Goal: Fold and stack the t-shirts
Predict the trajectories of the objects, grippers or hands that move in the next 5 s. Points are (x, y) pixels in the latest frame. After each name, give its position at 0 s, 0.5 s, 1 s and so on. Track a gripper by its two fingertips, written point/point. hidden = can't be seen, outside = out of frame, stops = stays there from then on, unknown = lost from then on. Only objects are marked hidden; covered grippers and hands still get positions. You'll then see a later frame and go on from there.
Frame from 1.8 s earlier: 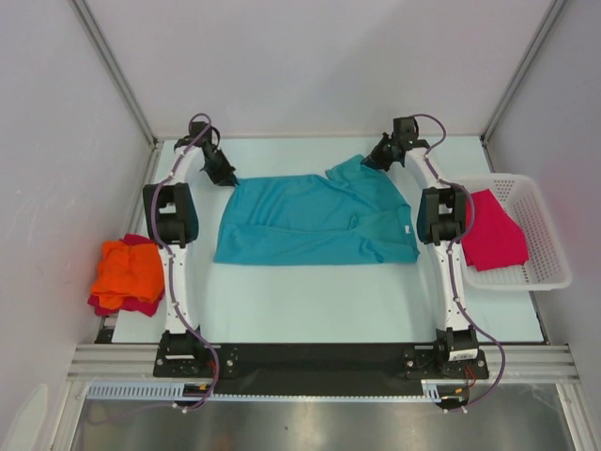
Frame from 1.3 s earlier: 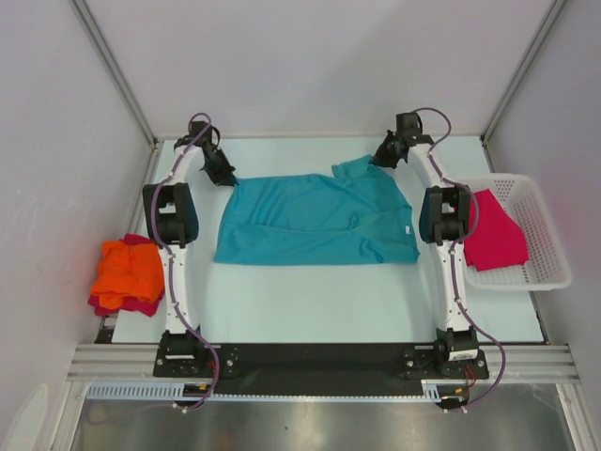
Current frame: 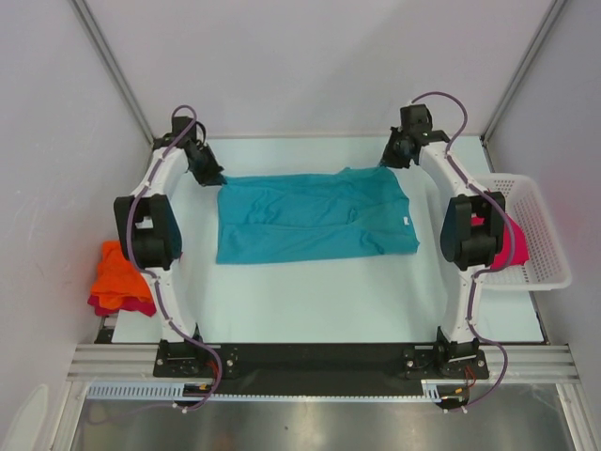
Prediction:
teal t-shirt: (316, 216) (313, 211) (310, 212) (310, 223) (312, 226) stops
robot's left gripper: (225, 183)/(225, 183) (221, 175)/(221, 175) (220, 174)/(220, 174) (219, 198)/(219, 198) (224, 204)/(224, 204) (226, 214)/(226, 214) (225, 217)/(225, 217) (226, 221)/(226, 221) (224, 218)/(224, 218) (212, 226)/(233, 213) (218, 213)/(237, 200)
robot's right gripper: (383, 164)/(383, 164) (387, 155)/(387, 155) (390, 153)/(390, 153) (390, 189)/(390, 189) (397, 195)/(397, 195) (400, 206)/(400, 206) (402, 219)/(402, 219) (404, 220)/(405, 220) (407, 219)/(409, 219) (389, 196)/(394, 197) (373, 188)/(377, 189)

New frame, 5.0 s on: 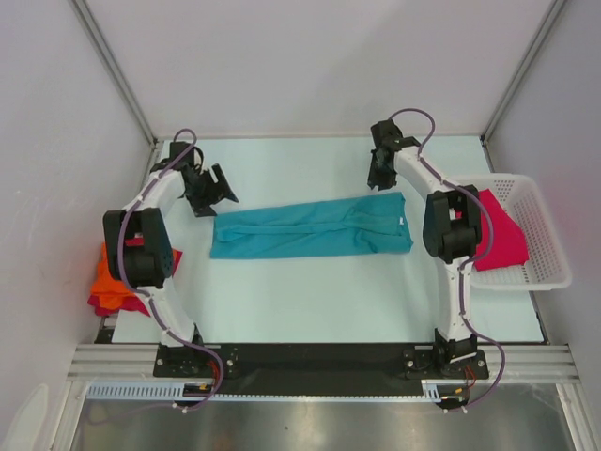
robot's left gripper: (217, 213)/(237, 201) (224, 218)/(243, 205) (230, 225)/(248, 213) (233, 227)/(252, 214) (232, 228)/(251, 216) (232, 243)/(251, 231) (228, 249)/(248, 237) stops
robot's right gripper: (373, 188)/(378, 189) (365, 207)/(369, 207) (362, 220)/(366, 221) (363, 212)/(368, 212) (367, 211)/(372, 211) (353, 220)/(362, 220) (351, 227)/(361, 227) (357, 233)/(357, 233) (353, 233)/(359, 233) (348, 232)/(358, 231) (348, 222)/(358, 221)

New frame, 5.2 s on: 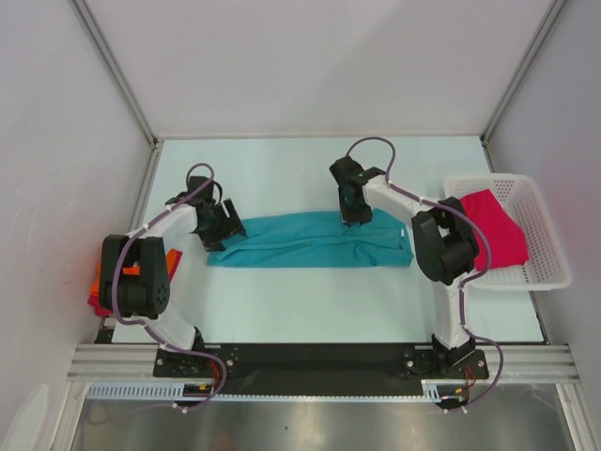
robot's right gripper: (350, 224)/(360, 223) (357, 226)/(357, 226) (357, 224)/(357, 224) (359, 252)/(359, 252) (351, 242)/(358, 242) (369, 226)/(376, 226) (378, 235)/(385, 234) (376, 235)/(383, 235) (375, 238)/(378, 238) (377, 238)/(377, 238) (383, 256)/(383, 256)

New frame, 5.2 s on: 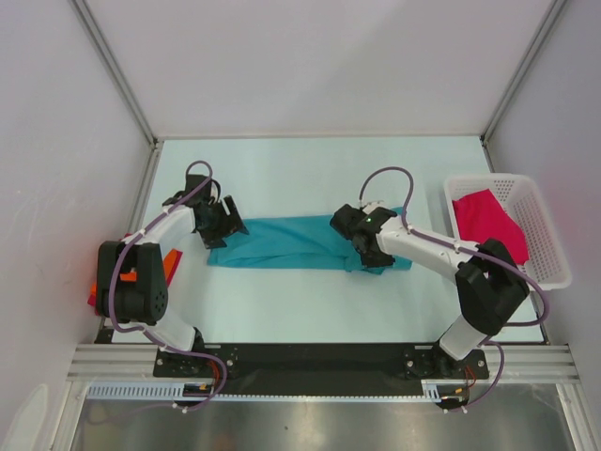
robot's left gripper: (227, 244)/(247, 233) (227, 244)/(248, 232) (229, 251)/(247, 240) (231, 255)/(237, 252) (217, 264)/(232, 254) (226, 261)/(226, 261) (223, 259)/(223, 259) (209, 255)/(209, 255) (202, 258)/(212, 249) (198, 244)/(212, 232) (202, 242)/(216, 230)
robot's right gripper: (380, 263)/(386, 263) (375, 255)/(382, 254) (368, 235)/(375, 234) (370, 223)/(377, 223) (367, 222)/(374, 222) (372, 226)/(378, 226) (372, 226)/(378, 226) (373, 226)/(379, 226) (374, 228)/(380, 228) (369, 248)/(375, 248) (357, 270)/(363, 270)

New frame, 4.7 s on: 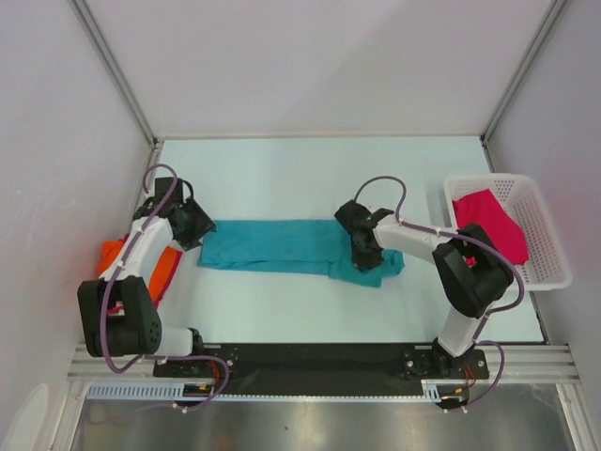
teal t-shirt: (305, 249) (302, 250) (301, 243) (300, 229) (300, 227) (300, 228) (300, 229) (300, 228) (313, 220) (326, 207) (324, 210)
robot's left gripper: (200, 243)/(214, 230) (204, 242)/(217, 230) (208, 241)/(222, 229) (207, 238)/(220, 227) (203, 239)/(216, 227) (202, 238)/(216, 227) (202, 239)/(215, 228) (201, 241)/(215, 229) (201, 240)/(214, 229) (202, 240)/(214, 229) (221, 232)/(233, 219)
robot's right gripper: (362, 267)/(368, 266) (356, 270)/(363, 270) (353, 259)/(359, 260) (361, 201)/(367, 203) (365, 180)/(371, 182) (366, 208)/(377, 210) (360, 235)/(370, 237) (363, 233)/(373, 236) (379, 214)/(388, 218) (391, 191)/(400, 195) (367, 172)/(378, 175)

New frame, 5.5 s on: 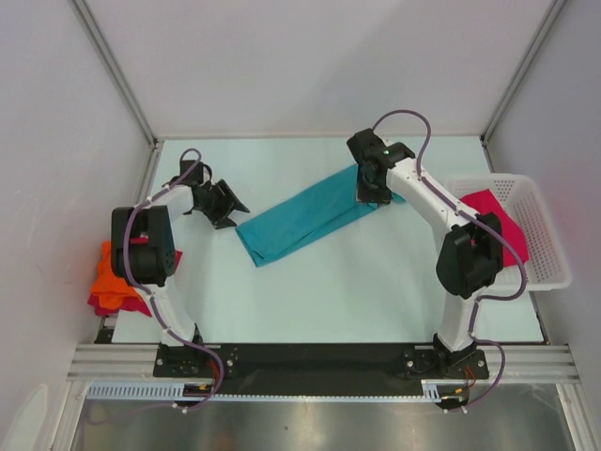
teal t-shirt: (323, 210) (323, 210) (324, 210) (326, 215) (326, 225) (328, 237) (331, 243) (330, 247) (329, 246) (334, 234) (335, 230)
robot's left gripper: (236, 223)/(248, 211) (232, 225)/(244, 213) (239, 230)/(246, 222) (246, 239)/(246, 239) (265, 265)/(265, 265) (278, 295)/(278, 295) (299, 311)/(299, 311) (281, 308)/(305, 297) (262, 304)/(287, 292) (255, 301)/(281, 289) (264, 297)/(289, 285)
robot's right gripper: (366, 203)/(378, 204) (371, 205)/(384, 207) (379, 204)/(392, 206) (380, 204)/(393, 205) (376, 203)/(389, 205) (366, 208)/(378, 210) (354, 210)/(365, 211) (343, 208)/(353, 209) (346, 196)/(355, 198) (349, 184)/(360, 187) (349, 184)/(360, 186)

